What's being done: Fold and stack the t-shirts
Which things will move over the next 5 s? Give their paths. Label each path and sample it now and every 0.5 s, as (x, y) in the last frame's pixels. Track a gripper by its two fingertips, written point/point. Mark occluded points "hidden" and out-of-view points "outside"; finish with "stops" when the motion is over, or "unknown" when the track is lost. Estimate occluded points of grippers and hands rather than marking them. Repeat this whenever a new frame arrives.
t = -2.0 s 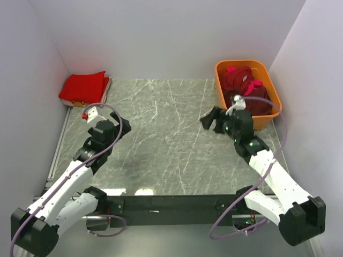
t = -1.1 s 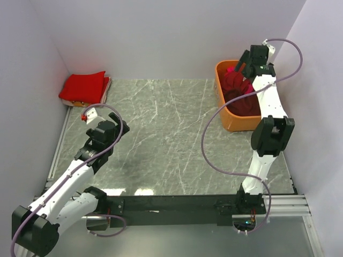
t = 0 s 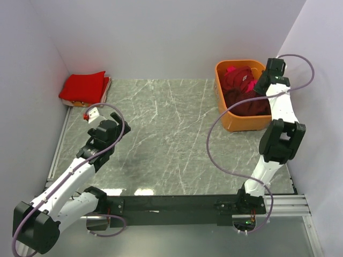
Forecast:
dark red t-shirt: (248, 103) (265, 67) (208, 75) (174, 121) (166, 138) (165, 138) (163, 139) (161, 141) (159, 138) (154, 116) (155, 96)
robot's left gripper: (111, 133)/(125, 122) (111, 131)/(125, 121) (108, 131)/(121, 120) (102, 140)/(114, 126) (118, 144)/(131, 133) (127, 153)/(139, 144) (138, 149)/(138, 149) (133, 153)/(133, 153) (130, 143)/(130, 143) (107, 102)/(107, 102) (72, 77)/(72, 77)
robot's right gripper: (259, 90)/(259, 90) (284, 40)/(284, 40) (215, 33)/(215, 33) (200, 108)/(215, 110) (182, 131)/(197, 130) (171, 156)/(186, 154) (171, 156)/(186, 154) (169, 169)/(183, 163) (183, 156)/(183, 156) (216, 89)/(216, 89) (244, 68)/(244, 68)

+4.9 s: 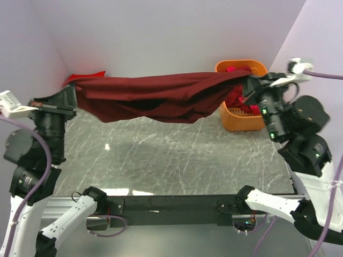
dark red t-shirt: (159, 95) (145, 97) (158, 109) (157, 124) (157, 126) (157, 126) (157, 127) (157, 125) (160, 123) (167, 123) (171, 118)
robot's left gripper: (71, 85)/(71, 85) (104, 65)/(104, 65) (110, 91)/(111, 90) (103, 143)/(115, 128) (94, 153)/(101, 136) (94, 154)/(100, 137) (93, 153)/(99, 136) (100, 151)/(106, 134) (109, 146)/(117, 132) (117, 130)/(117, 130) (110, 127)/(110, 127)
robot's right gripper: (239, 72)/(239, 72) (217, 67)/(217, 67) (211, 96)/(211, 96) (196, 133)/(209, 132) (124, 135)/(133, 129) (122, 140)/(130, 135) (128, 143)/(128, 143) (136, 136)/(136, 136) (188, 116)/(188, 116) (216, 109)/(216, 109) (208, 74)/(208, 74)

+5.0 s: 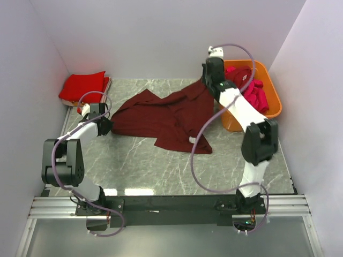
dark red t-shirt: (171, 118) (170, 122) (171, 120) (171, 118) (169, 112) (167, 106) (158, 103) (165, 130) (147, 145) (144, 146) (144, 146)
robot's left gripper: (110, 127)/(110, 127) (109, 129)/(109, 129) (109, 128)/(109, 128) (109, 128)/(109, 128) (108, 125)/(108, 125) (97, 102)/(97, 102) (39, 86)/(39, 86) (66, 75)/(66, 75) (90, 116)/(101, 102) (93, 120)/(104, 106) (94, 124)/(105, 110)
robot's right gripper: (208, 74)/(208, 74) (184, 90)/(198, 87) (154, 139)/(166, 135) (154, 145)/(164, 142) (170, 144)/(170, 144) (213, 96)/(213, 96) (291, 64)/(291, 64) (259, 38)/(259, 38) (184, 77)/(198, 74) (171, 106)/(187, 104) (172, 136)/(187, 135)

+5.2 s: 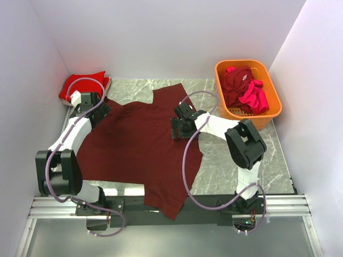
dark red t-shirt: (144, 146) (151, 147) (156, 147) (159, 147) (159, 147) (159, 144) (158, 141) stops
robot's left gripper: (94, 124)/(105, 110) (94, 125)/(106, 111) (98, 121)/(109, 108) (104, 113)/(115, 101) (107, 121)/(120, 111) (110, 116)/(122, 107) (111, 112)/(123, 102) (103, 120)/(115, 107) (85, 168)/(90, 150) (86, 172)/(90, 159) (87, 162)/(87, 162)
robot's right gripper: (175, 139)/(190, 138) (185, 135)/(200, 136) (197, 138)/(213, 139) (184, 113)/(200, 114) (182, 120)/(196, 120) (184, 112)/(199, 113) (184, 100)/(198, 102) (178, 99)/(193, 98) (178, 125)/(193, 124) (178, 125)/(194, 124) (181, 132)/(197, 130)

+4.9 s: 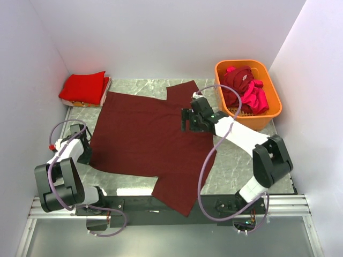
dark red t-shirt: (158, 141) (158, 141) (158, 141) (158, 141) (158, 138) (156, 132) (157, 128) (157, 125) stops
robot's left gripper: (87, 162)/(87, 162) (88, 161)/(88, 161) (90, 159)/(90, 159) (90, 158)/(90, 158) (90, 157)/(90, 157) (91, 152)/(91, 152) (92, 144)/(92, 144) (93, 136)/(93, 136) (96, 132)/(96, 132) (88, 129)/(92, 112) (100, 130)/(106, 115)
robot's right gripper: (181, 129)/(197, 128) (165, 181)/(177, 169) (173, 214)/(180, 200) (176, 210)/(177, 209) (181, 182)/(181, 182) (187, 145)/(187, 145) (189, 129)/(189, 129) (190, 121)/(190, 121) (189, 116)/(189, 116) (187, 110)/(195, 107) (185, 126)/(199, 124)

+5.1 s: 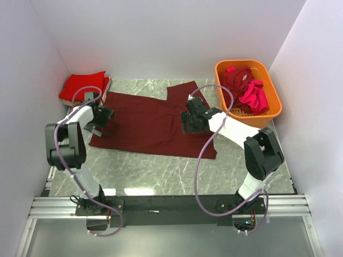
dark red t-shirt: (157, 123) (157, 124) (158, 139) (158, 145) stops
robot's left gripper: (105, 133)/(112, 118) (105, 138)/(112, 123) (101, 165)/(108, 149) (94, 137)/(100, 120) (97, 123)/(104, 111) (96, 124)/(101, 116) (96, 119)/(100, 113) (98, 118)/(98, 118) stops
robot's right gripper: (185, 132)/(199, 130) (190, 149)/(204, 148) (199, 167)/(213, 169) (189, 130)/(203, 132) (186, 129)/(201, 129) (189, 129)/(203, 130) (189, 130)/(203, 131) (189, 130)/(204, 131) (183, 102)/(197, 103) (182, 94)/(196, 93) (179, 97)/(192, 98)

